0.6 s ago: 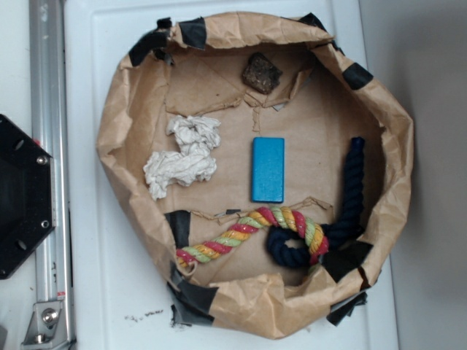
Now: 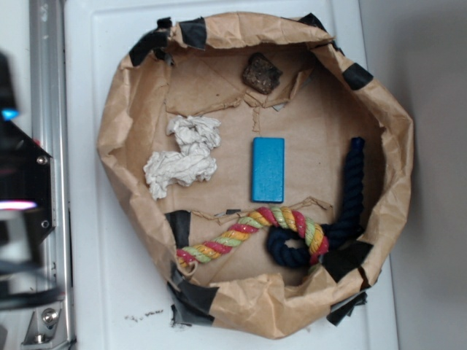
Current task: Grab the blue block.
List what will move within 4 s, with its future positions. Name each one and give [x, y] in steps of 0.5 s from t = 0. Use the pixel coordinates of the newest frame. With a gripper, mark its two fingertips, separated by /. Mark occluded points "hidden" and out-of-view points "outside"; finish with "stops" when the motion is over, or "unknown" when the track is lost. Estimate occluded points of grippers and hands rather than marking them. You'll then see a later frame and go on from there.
robot's right gripper: [19, 119]/[29, 241] [216, 128]/[250, 215] [209, 115]/[261, 185] [217, 127]/[279, 179] [236, 145]/[302, 169] [254, 177]/[316, 195] [261, 182]/[316, 201] [267, 151]/[309, 183] [285, 119]/[307, 180]

